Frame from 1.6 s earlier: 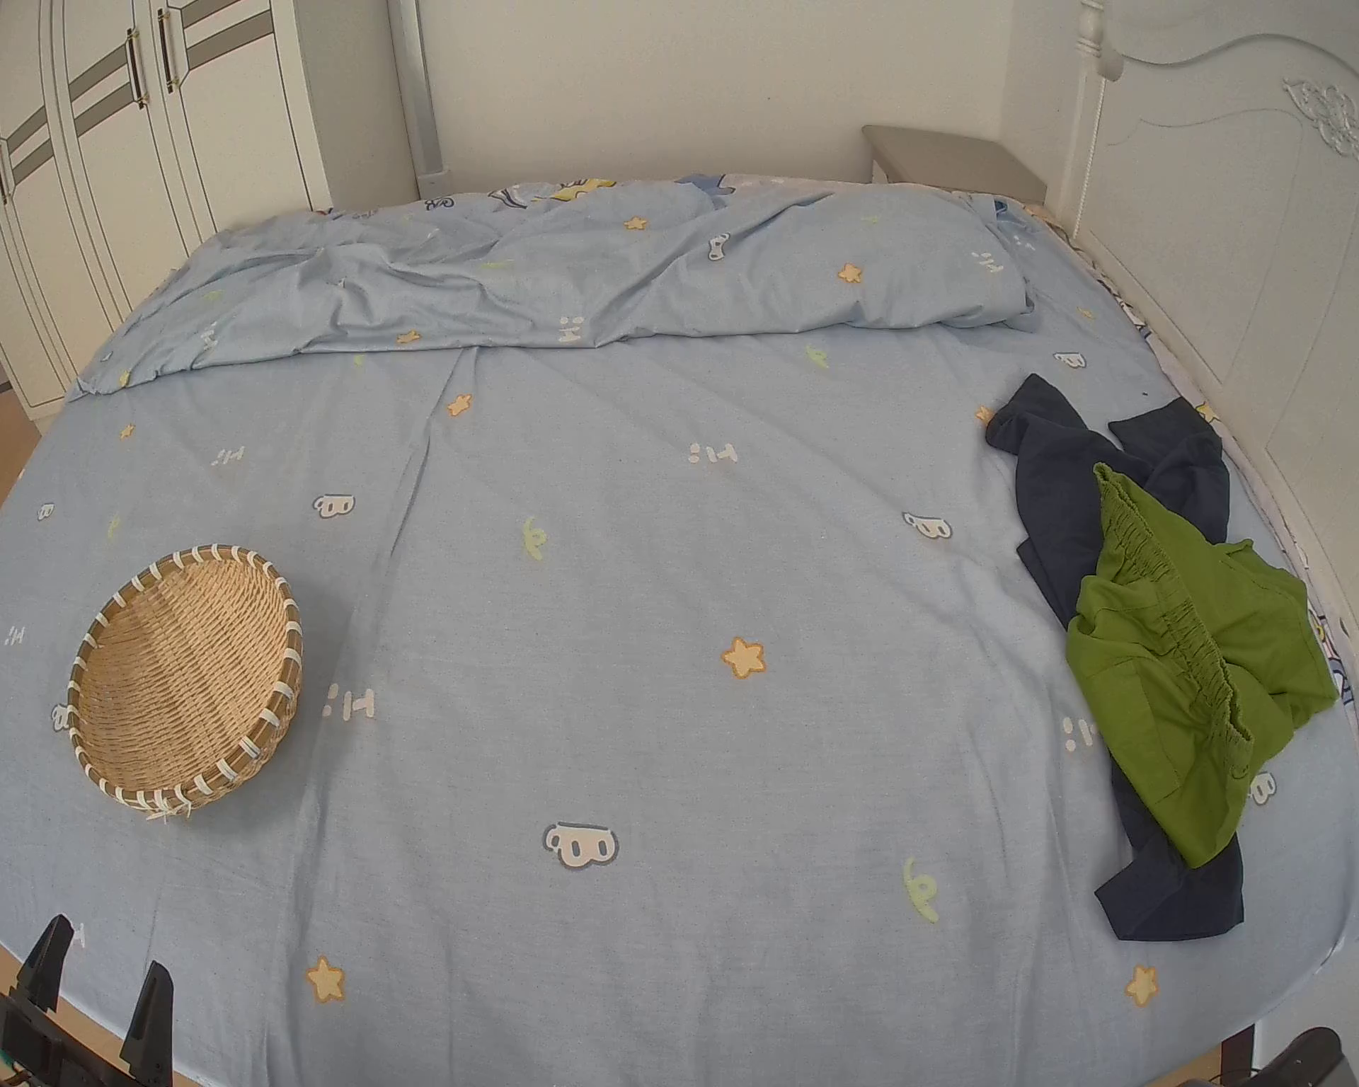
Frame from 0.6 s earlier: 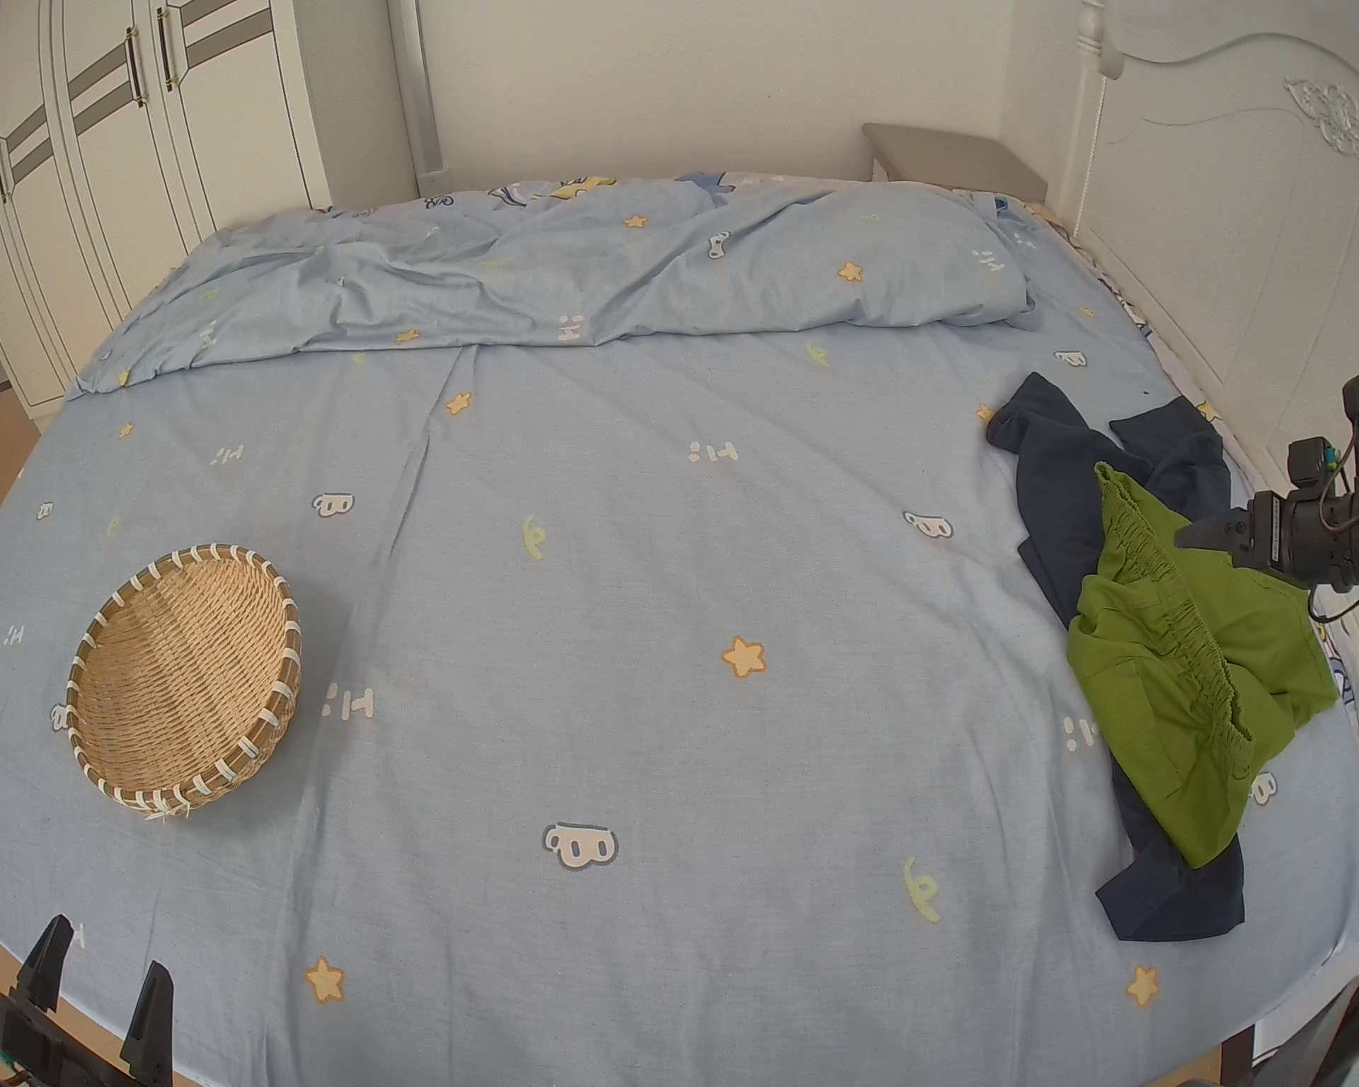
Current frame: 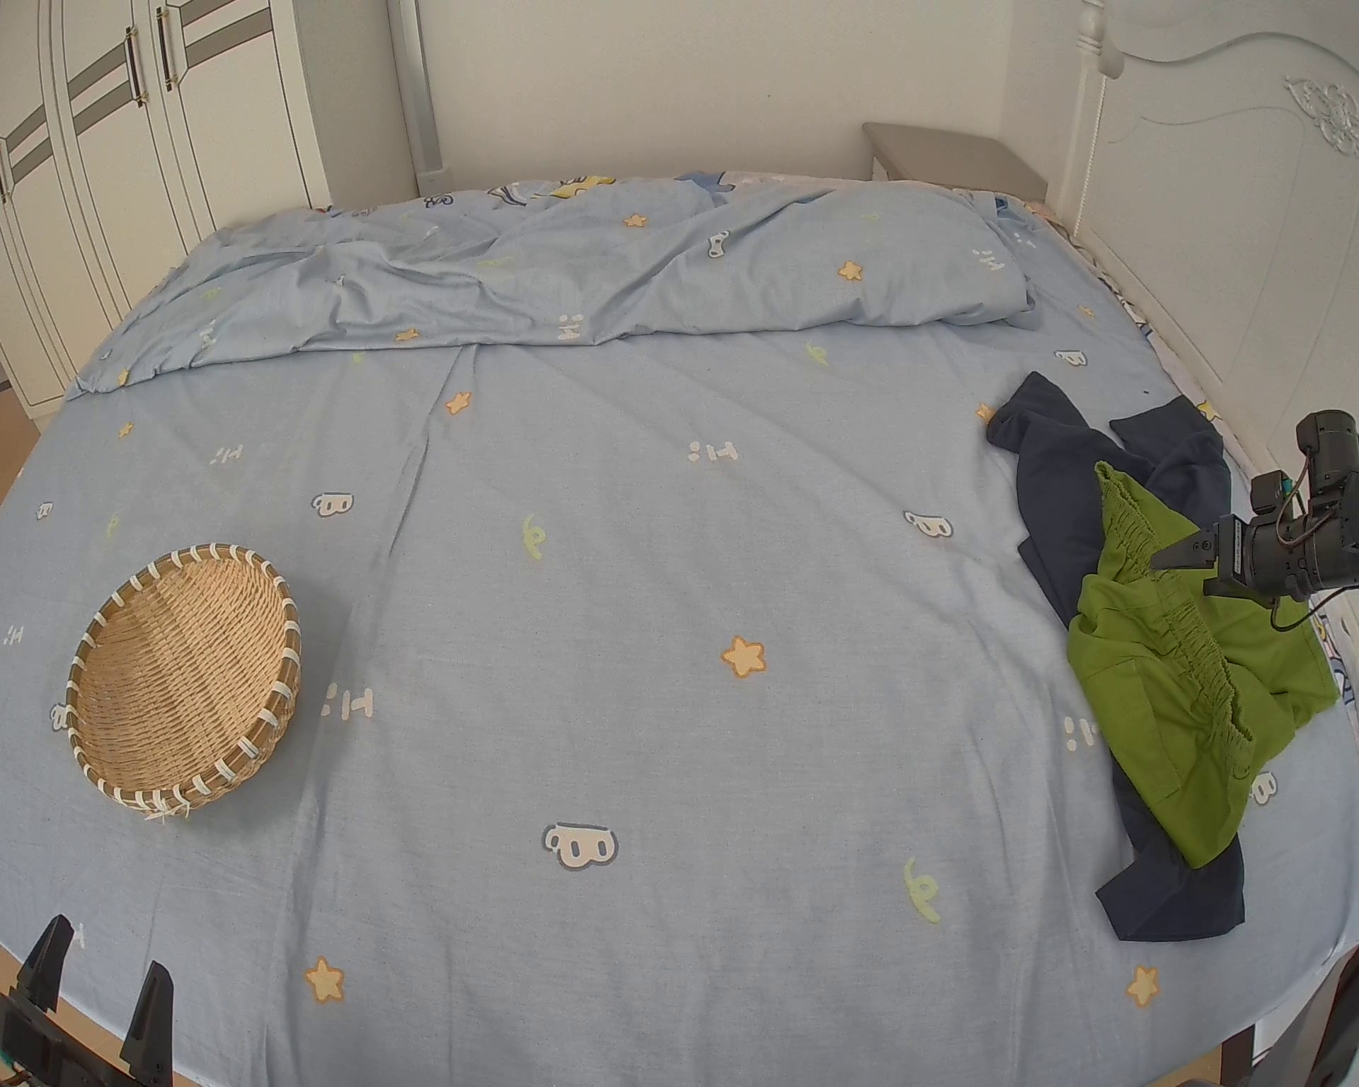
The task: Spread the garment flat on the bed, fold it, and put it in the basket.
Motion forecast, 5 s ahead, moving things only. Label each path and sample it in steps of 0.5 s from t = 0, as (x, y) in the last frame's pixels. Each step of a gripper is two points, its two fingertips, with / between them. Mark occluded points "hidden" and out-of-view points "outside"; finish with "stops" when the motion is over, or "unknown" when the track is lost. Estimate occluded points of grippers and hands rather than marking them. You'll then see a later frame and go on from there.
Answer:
green drawstring shorts: (1189, 660) (1188, 659) (1187, 658) (1183, 635) (1051, 660) (937, 699) (849, 758) (790, 792) (775, 787) (761, 782) (752, 779)
robot's left gripper: (61, 912)/(153, 961) (61, 912)/(153, 961) (61, 912)/(153, 961) (61, 912)/(153, 961) (61, 912)/(153, 961) (61, 912)/(153, 961) (61, 912)/(153, 961) (61, 912)/(153, 961) (61, 912)/(153, 961) (57, 904)/(149, 962) (75, 825)/(93, 916)
robot's right gripper: (1149, 567)/(1200, 591) (1134, 586)/(1167, 602) (1143, 579)/(1148, 582) (1090, 488)/(1095, 494) (980, 389)/(987, 397) (653, 459)/(671, 464) (511, 571)/(533, 573) (417, 594)/(571, 598) (478, 676)/(622, 669) (747, 677)/(856, 689) (903, 681)/(978, 699)

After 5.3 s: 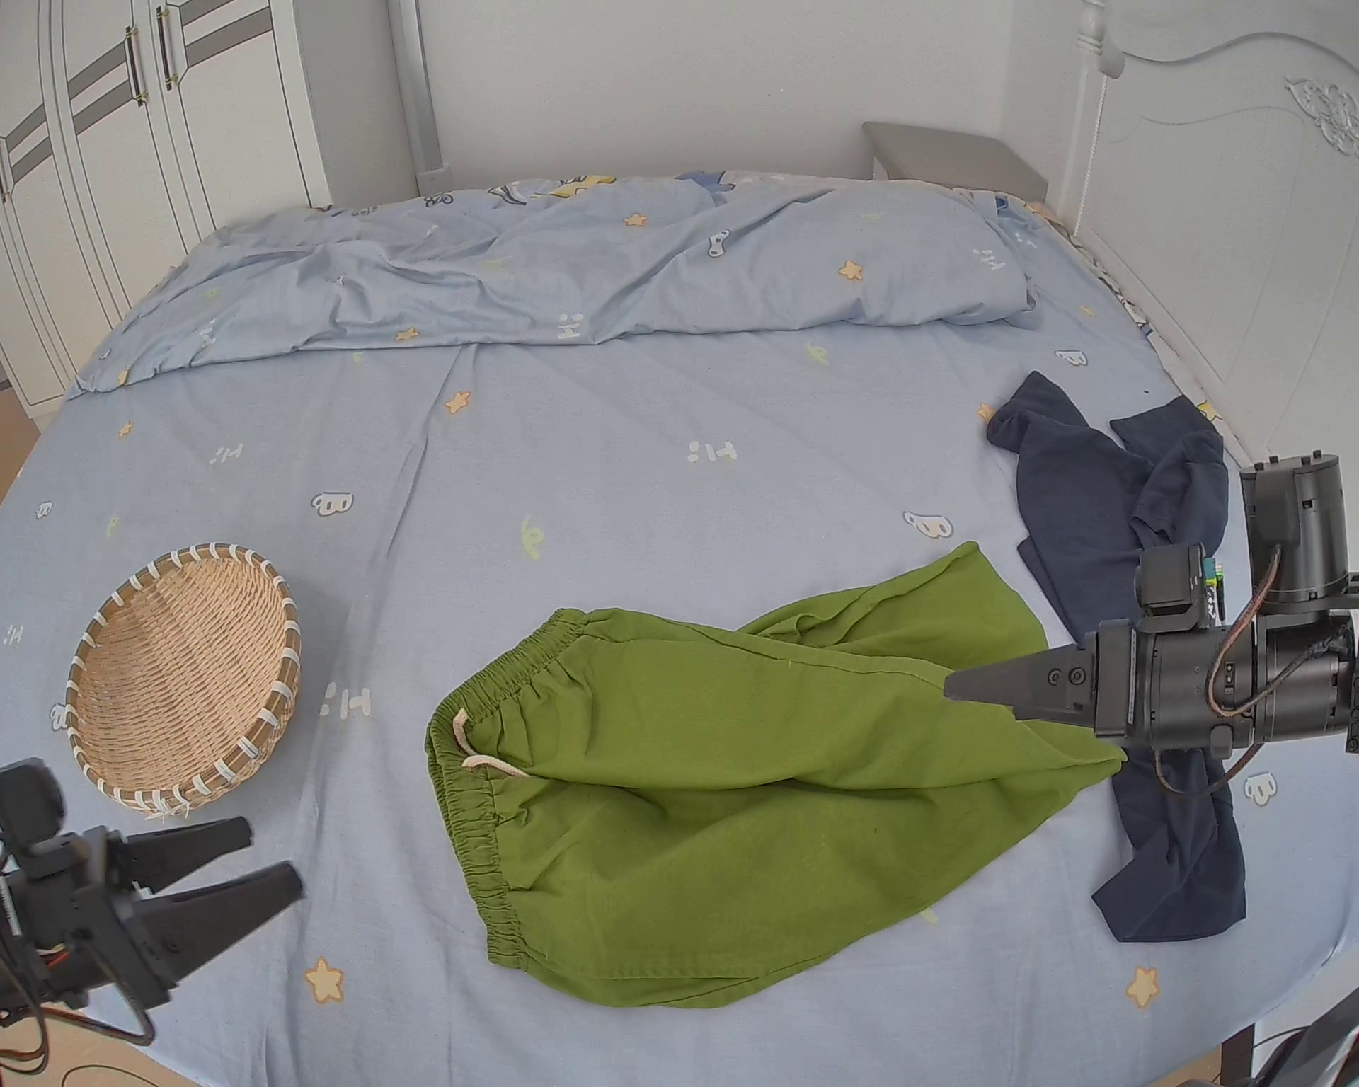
green drawstring shorts: (752, 779) (752, 779) (752, 779) (752, 779) (752, 779) (752, 779) (750, 778) (735, 781) (709, 787) (696, 790) (690, 789)
robot's left gripper: (237, 814)/(277, 865) (413, 903)/(470, 950) (458, 950)/(509, 985) (493, 944)/(543, 975) (495, 932)/(545, 961) (509, 942)/(547, 964) (502, 942)/(506, 943) (415, 965)/(420, 963) (351, 932)/(355, 930) (344, 928)/(347, 926) (333, 922)/(336, 921)
robot's right gripper: (943, 689)/(1010, 706) (986, 688)/(1045, 707) (1008, 688)/(1063, 708) (1011, 678)/(1066, 700) (1011, 678)/(1066, 700) (1012, 677)/(1067, 698) (1014, 673)/(1068, 695) (1012, 716)/(1068, 733) (1013, 859)/(1074, 846) (981, 912)/(1034, 885) (916, 839)/(973, 821)

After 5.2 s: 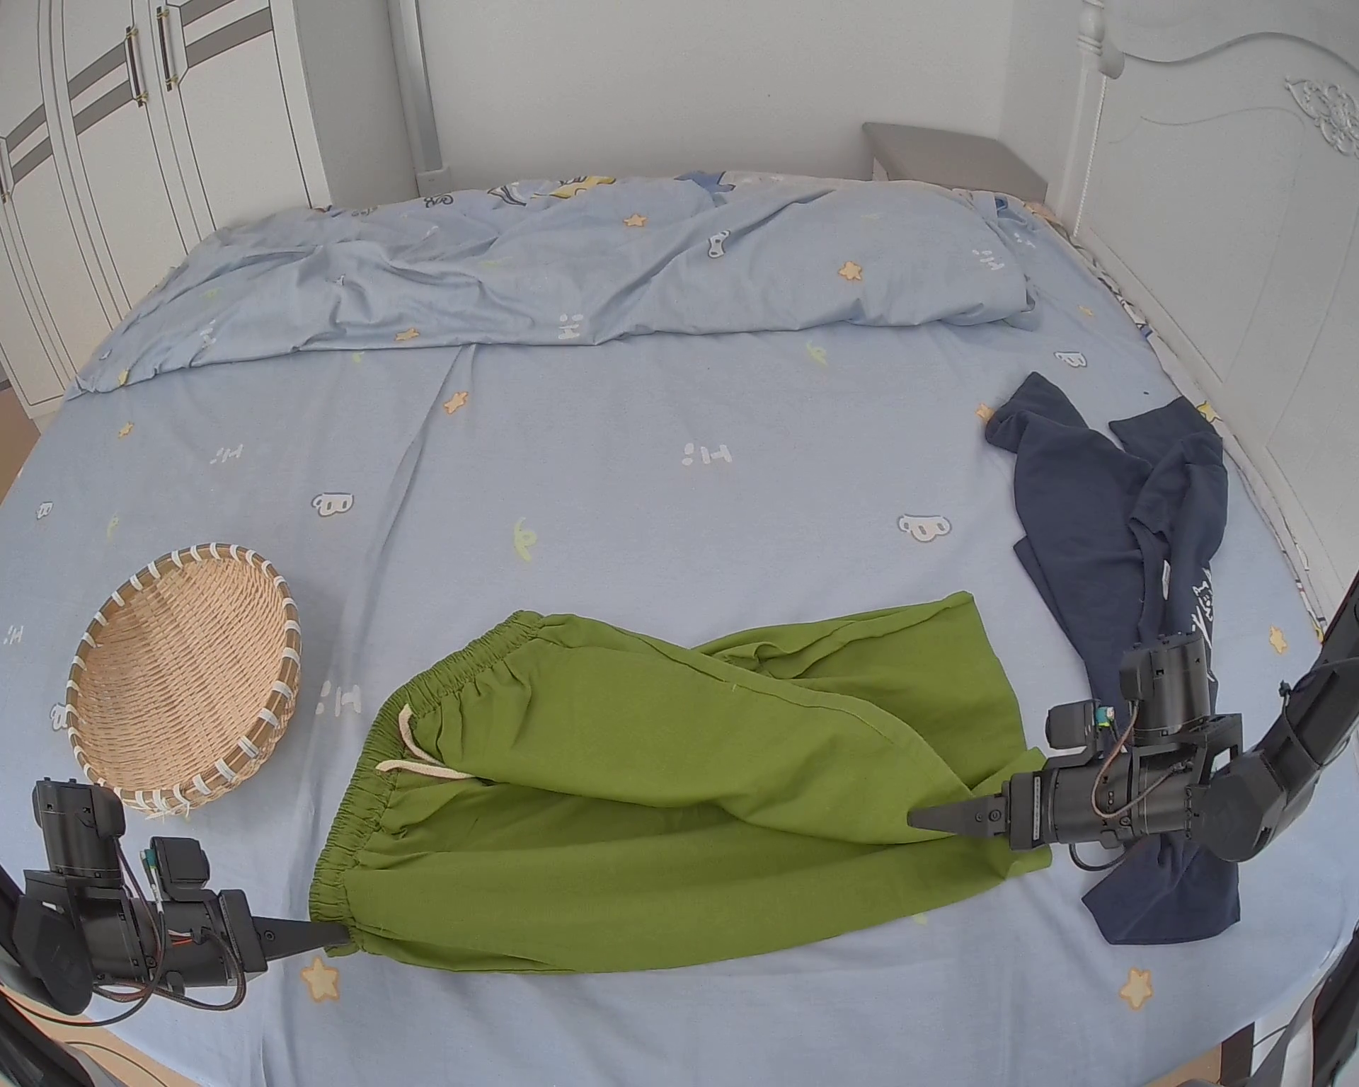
green drawstring shorts: (688, 788) (679, 779) (682, 781) (684, 782) (686, 783) (686, 783) (686, 785) (685, 801) (684, 838) (683, 874) (682, 884)
robot's left gripper: (332, 925)/(335, 923) (328, 923)/(332, 921) (323, 920)/(327, 918) (325, 921)/(329, 919) (328, 923)/(332, 921) (329, 924)/(333, 923) (329, 924)/(333, 923) (314, 908)/(317, 906) (304, 936)/(307, 933) (283, 953)/(287, 951) (297, 986)/(304, 984)
robot's right gripper: (908, 816)/(965, 804) (908, 740)/(963, 743) (955, 751)/(1001, 756) (1001, 863)/(1034, 861) (1003, 885)/(1038, 881) (985, 869)/(1022, 867) (984, 863)/(1009, 863) (1003, 874)/(1005, 875) (1027, 941)/(1030, 941) (1014, 996)/(1018, 994) (1006, 1020)/(1011, 1018)

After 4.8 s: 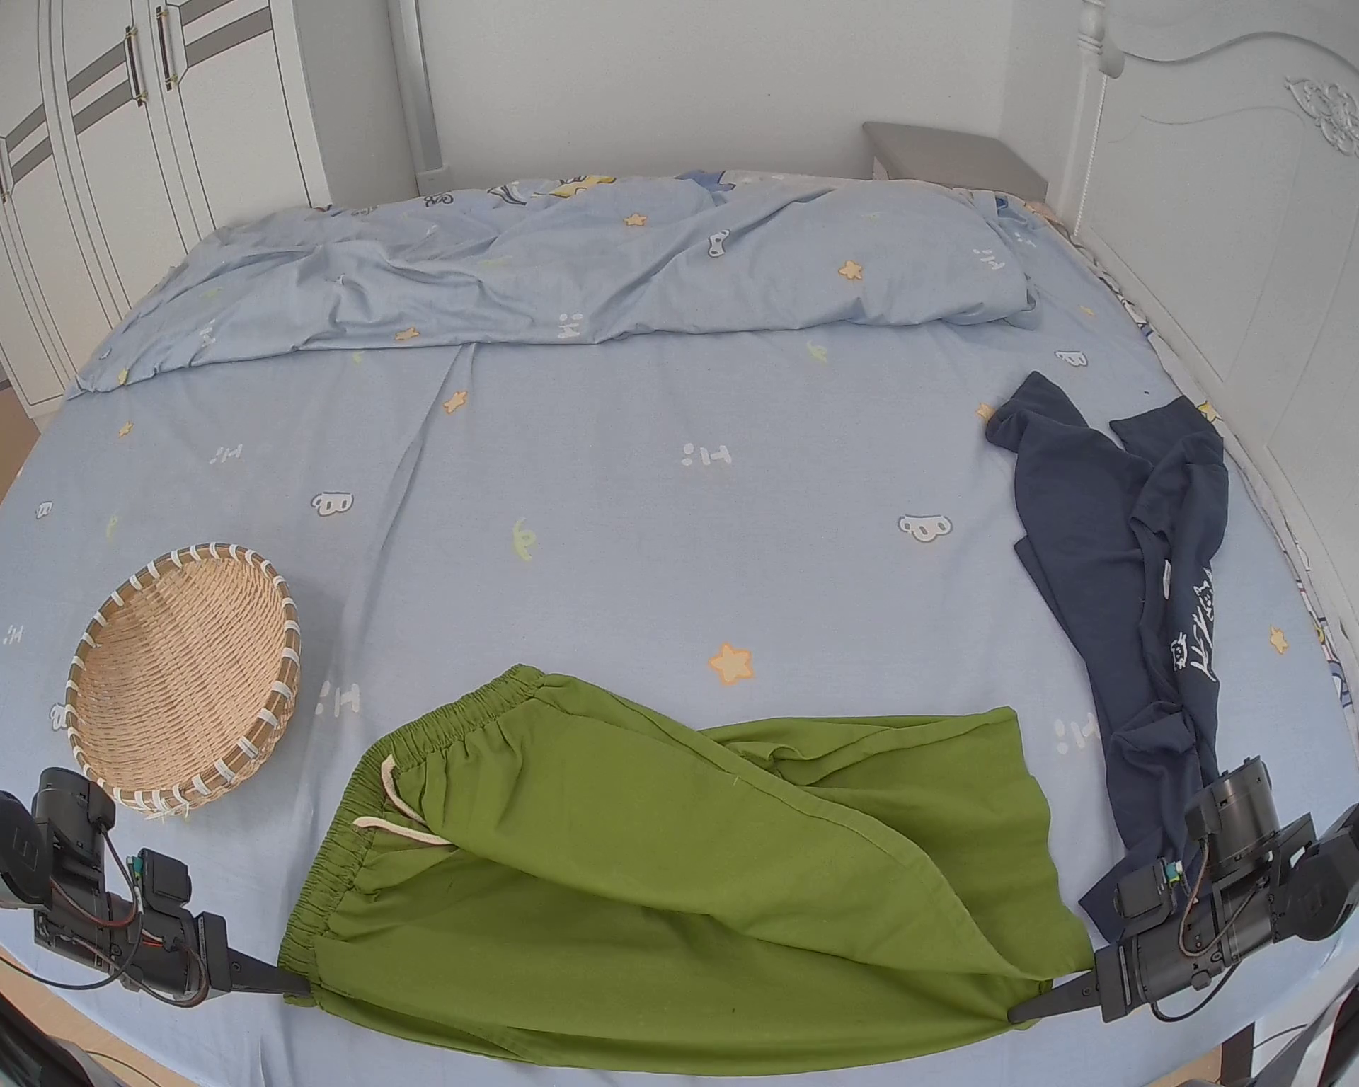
robot's left gripper: (293, 978)/(297, 976) (277, 988)/(327, 975) (242, 963)/(293, 947) (226, 739)/(277, 713) (373, 617)/(444, 585) (450, 653)/(527, 629) (464, 669)/(538, 646) (502, 685)/(510, 683) (494, 672)/(500, 670) (426, 613)/(432, 611) (428, 614)/(434, 612)
robot's right gripper: (1008, 1015)/(1012, 1014) (984, 1030)/(1030, 1011) (1022, 1011)/(1071, 982) (1097, 851)/(1137, 820) (1086, 738)/(1126, 721) (1059, 760)/(1101, 738) (1046, 765)/(1090, 743) (1044, 768)/(1088, 746) (1045, 764)/(1090, 744) (1051, 795)/(1096, 777) (1046, 852)/(1095, 836)

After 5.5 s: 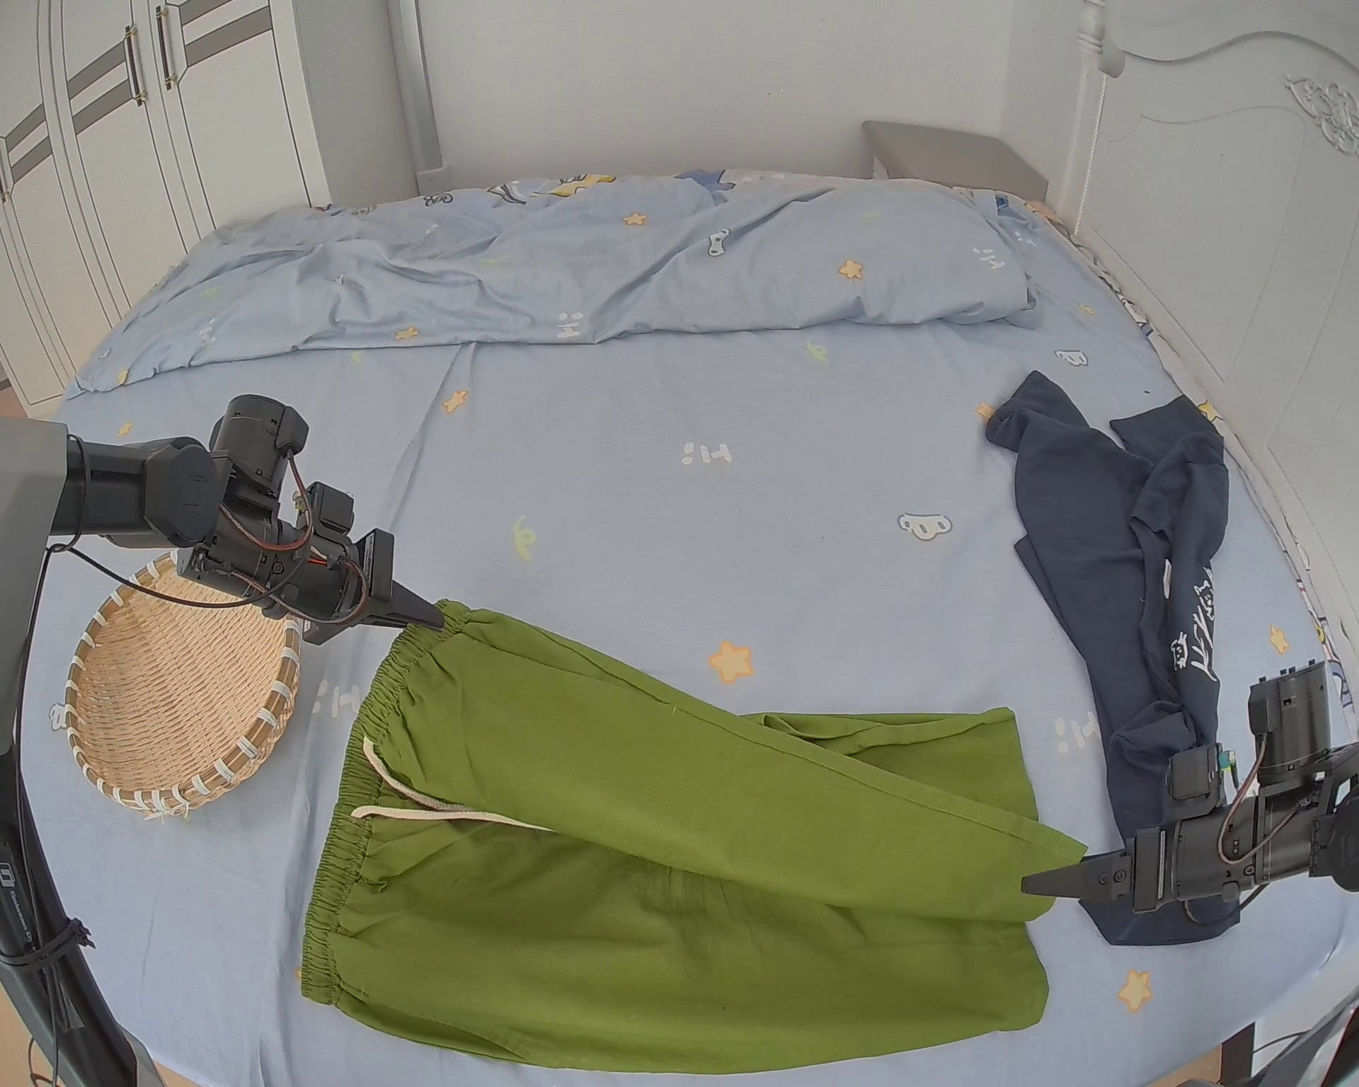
green drawstring shorts: (665, 860) (665, 860) (666, 857) (682, 826) (693, 778) (690, 747) (683, 735) (675, 738) stops
robot's left gripper: (427, 615)/(433, 612) (425, 614)/(430, 612) (424, 616)/(429, 613) (413, 606)/(418, 604) (383, 551)/(388, 548) (364, 524)/(369, 521) (365, 510)/(369, 508) (370, 510)/(375, 508) (375, 521)/(380, 518) (349, 530)/(410, 501) (343, 512)/(401, 462)
robot's right gripper: (1019, 885)/(1070, 867) (1008, 869)/(1052, 853) (1032, 850)/(1037, 849) (1053, 677)/(1057, 678) (1021, 493)/(1025, 494) (967, 444)/(971, 446) (941, 433)/(945, 434) (925, 456)/(931, 457) (921, 501)/(926, 502) (891, 494)/(952, 510) (933, 453)/(994, 479)

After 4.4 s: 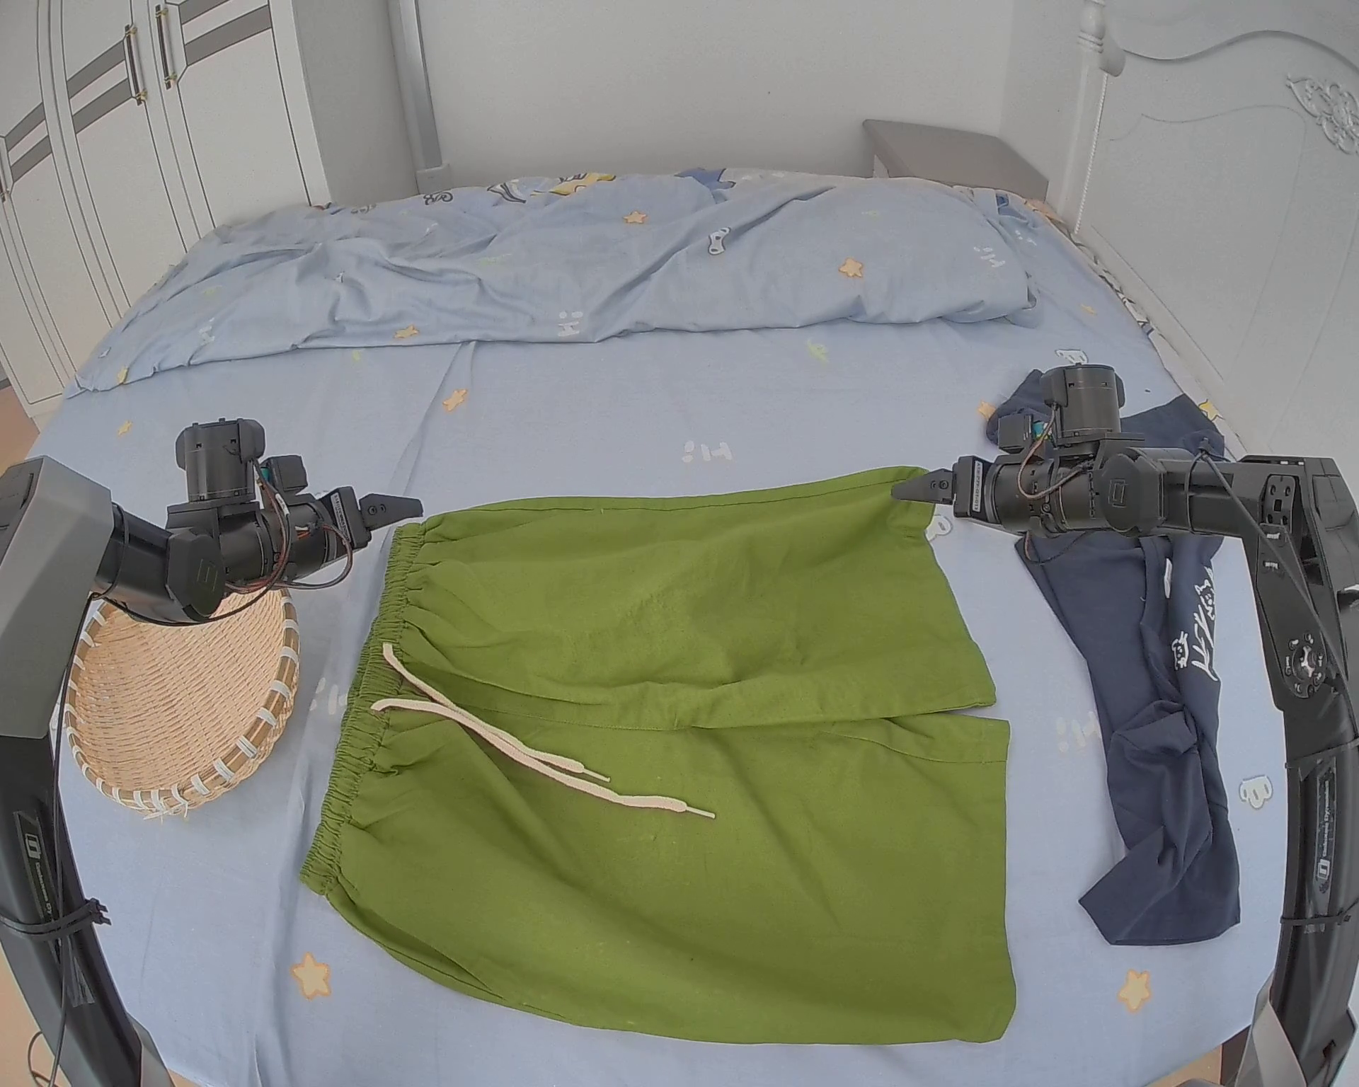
robot's left gripper: (351, 532)/(410, 504) (344, 508)/(403, 460) (327, 625)/(381, 567) (306, 851)/(355, 821) (297, 889)/(344, 870) (311, 883)/(359, 872) (311, 876)/(359, 866) (312, 864)/(361, 856) (339, 860)/(344, 859) (310, 875)/(315, 874) (305, 889)/(310, 888)
robot's right gripper: (891, 496)/(951, 511) (927, 444)/(988, 469) (983, 592)/(1042, 620) (1037, 763)/(1087, 776) (1047, 789)/(1095, 795) (1050, 784)/(1097, 791) (1049, 784)/(1097, 790) (1049, 784)/(1097, 790) (1049, 784)/(1097, 791) (1007, 920)/(1058, 896) (918, 1071)/(969, 1009)

